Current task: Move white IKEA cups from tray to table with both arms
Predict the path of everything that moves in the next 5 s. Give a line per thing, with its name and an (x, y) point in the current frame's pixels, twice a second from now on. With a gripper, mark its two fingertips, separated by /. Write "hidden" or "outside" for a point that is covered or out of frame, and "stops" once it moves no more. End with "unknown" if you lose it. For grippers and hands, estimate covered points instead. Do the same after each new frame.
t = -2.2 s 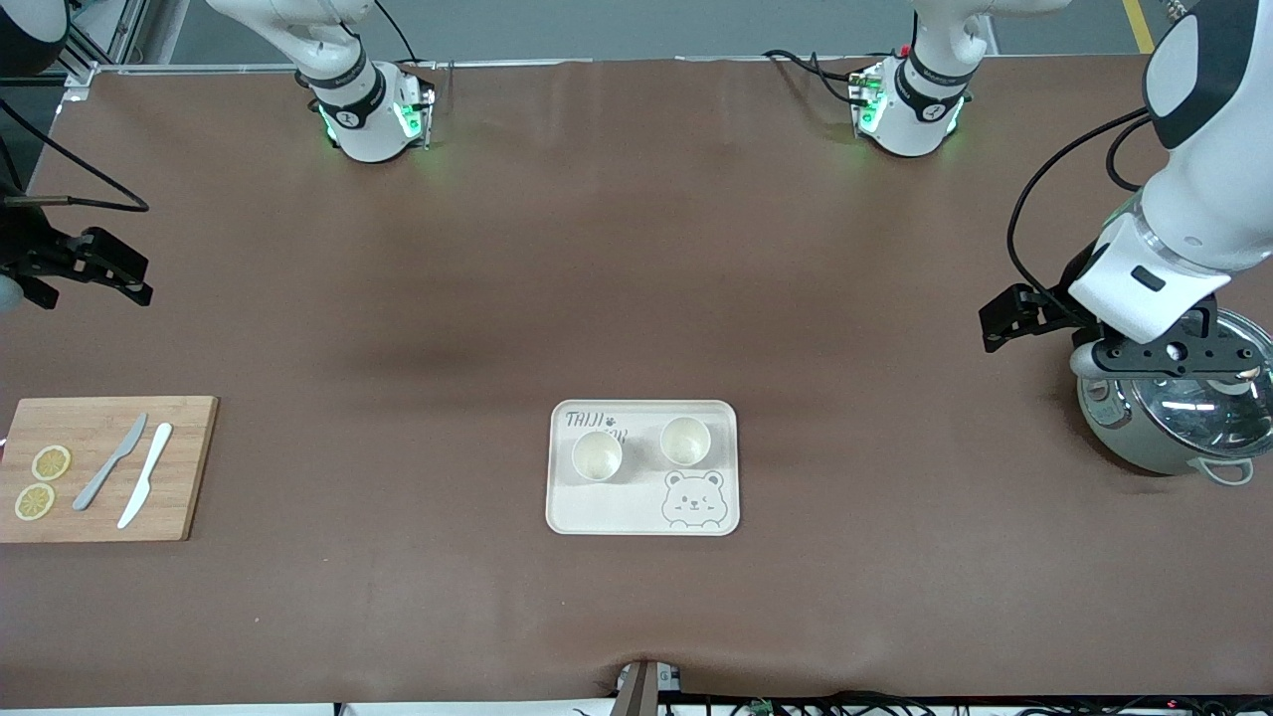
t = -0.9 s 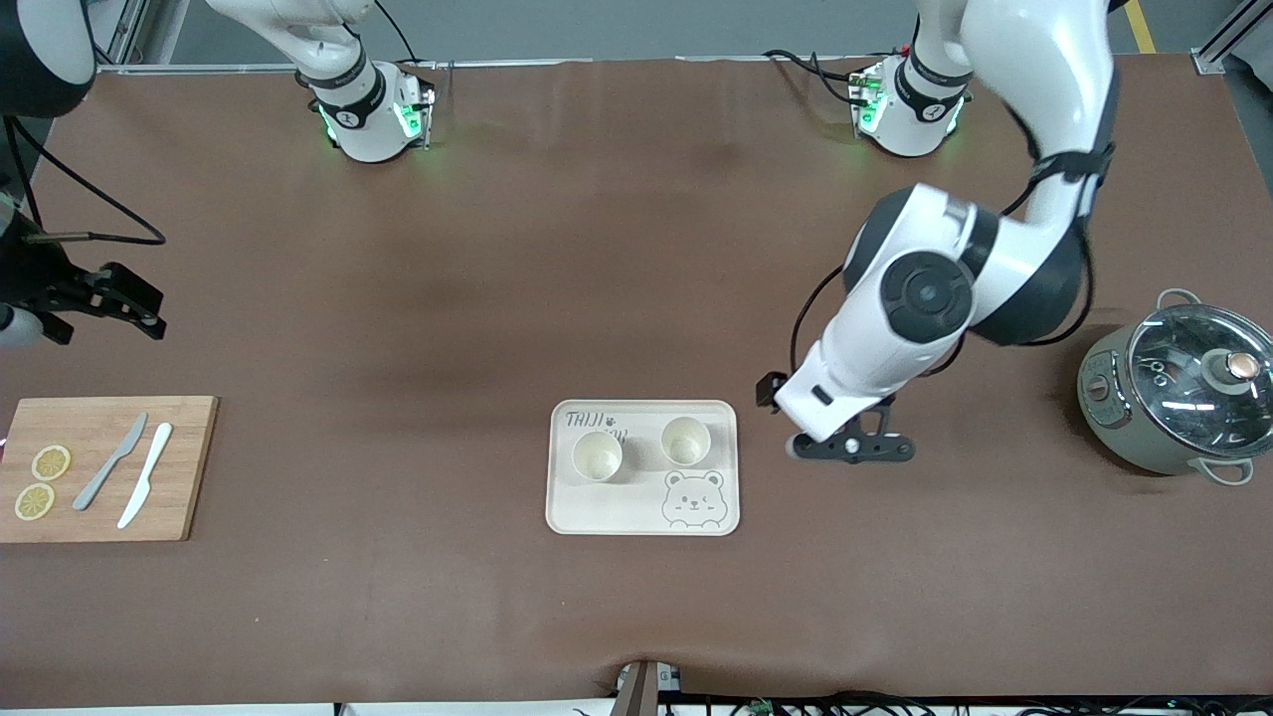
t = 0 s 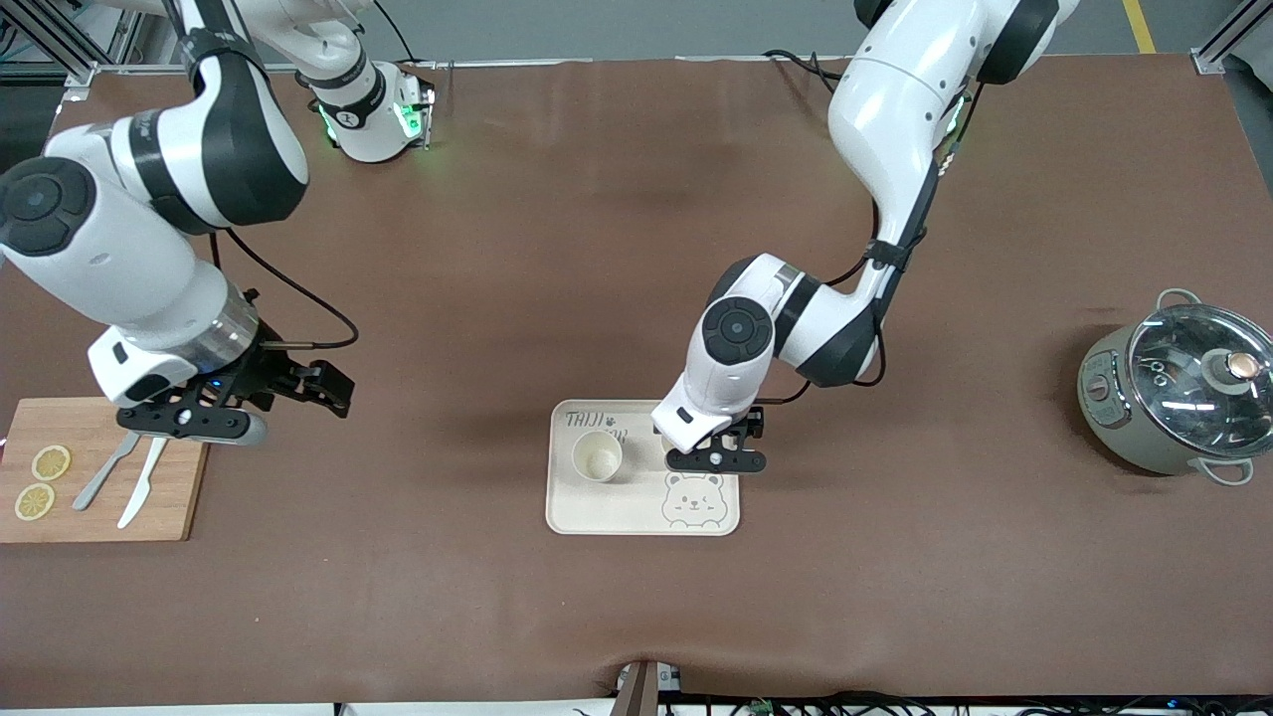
white cup: hidden hidden hidden hidden hidden hidden hidden (821, 354) (862, 328) (879, 329) (896, 330)
robot's left gripper: (674, 436)/(732, 438) (679, 446)/(736, 447) (681, 444)/(736, 446) (689, 446)/(727, 444) (707, 446)/(708, 446) (739, 410)/(741, 410) (782, 392)/(784, 392) (856, 347)/(858, 348) (883, 335)/(885, 335) (905, 338)/(907, 338) (915, 339)/(917, 340)
robot's right gripper: (272, 404)/(342, 410) (393, 431)/(454, 444) (502, 469)/(555, 478) (517, 464)/(572, 471) (526, 464)/(580, 470) (538, 461)/(591, 465) (539, 460)/(593, 464) (543, 458)/(597, 461) (549, 454)/(601, 456) (551, 454)/(600, 457) (572, 458)/(582, 459)

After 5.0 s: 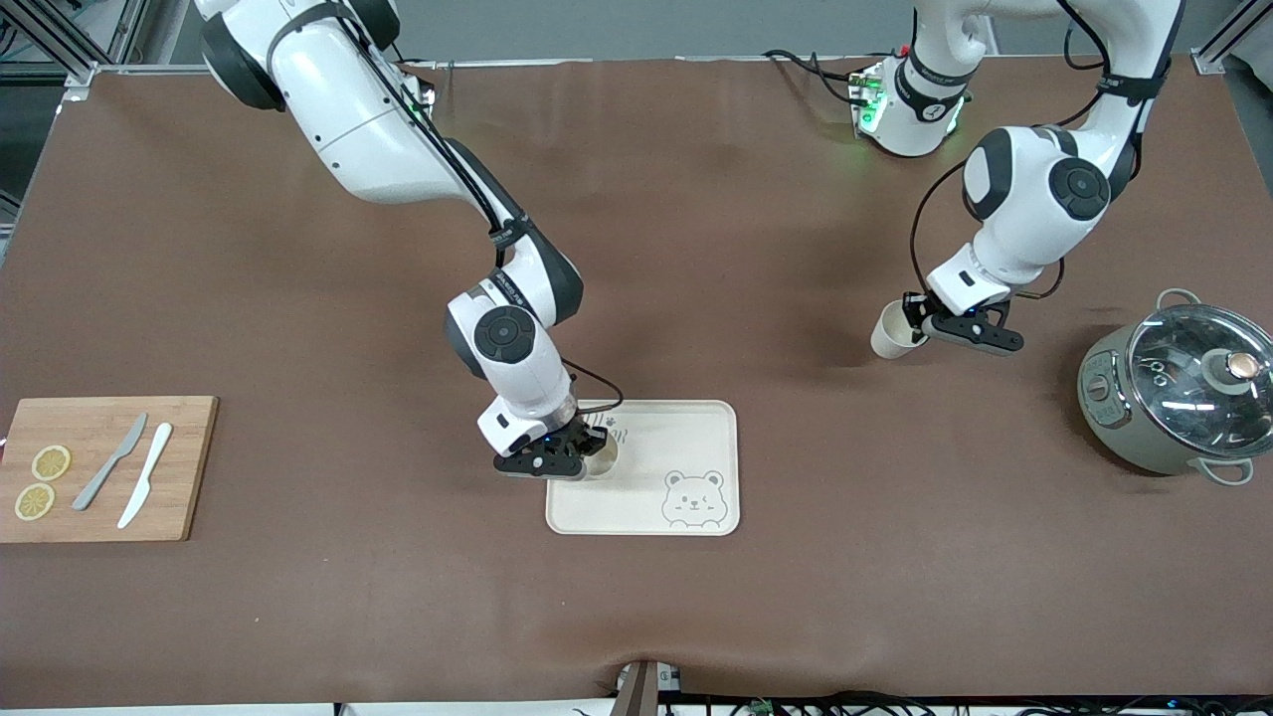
white cup: (595, 453) (556, 453) (517, 453) (449, 446) (373, 437) (301, 428) (318, 437) (330, 443) stops
robot's left gripper: (916, 339)/(918, 340) (914, 349)/(915, 349) (911, 361)/(912, 362) (905, 361)/(927, 368) (898, 354)/(948, 370) (905, 331)/(958, 347) (938, 321)/(1003, 326) (1018, 315)/(1094, 317) (1085, 289)/(1166, 286) (1135, 298)/(1216, 289) (1126, 289)/(1208, 281)
robot's right gripper: (573, 459)/(581, 459) (578, 463)/(580, 463) (511, 462)/(513, 462) (380, 433)/(382, 433) (294, 434)/(296, 434) (283, 438)/(285, 438) (310, 450)/(312, 450) (314, 453)/(316, 453) (314, 454)/(319, 453) (290, 461)/(333, 451) (228, 462)/(289, 447)

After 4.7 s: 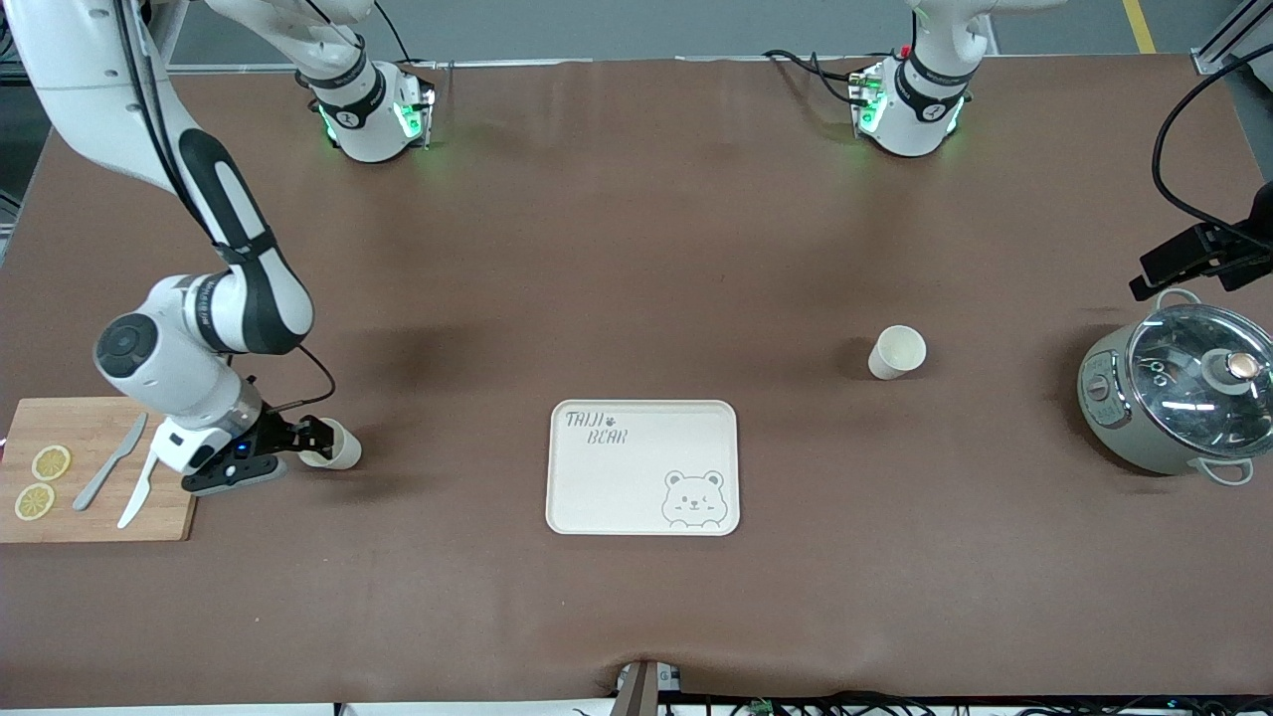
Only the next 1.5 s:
robot's left gripper: (1137, 293)/(1219, 283) (1113, 292)/(1194, 286) stops
robot's right gripper: (270, 468)/(325, 455) (163, 439)/(231, 422) outside/(79, 324) outside/(87, 319)

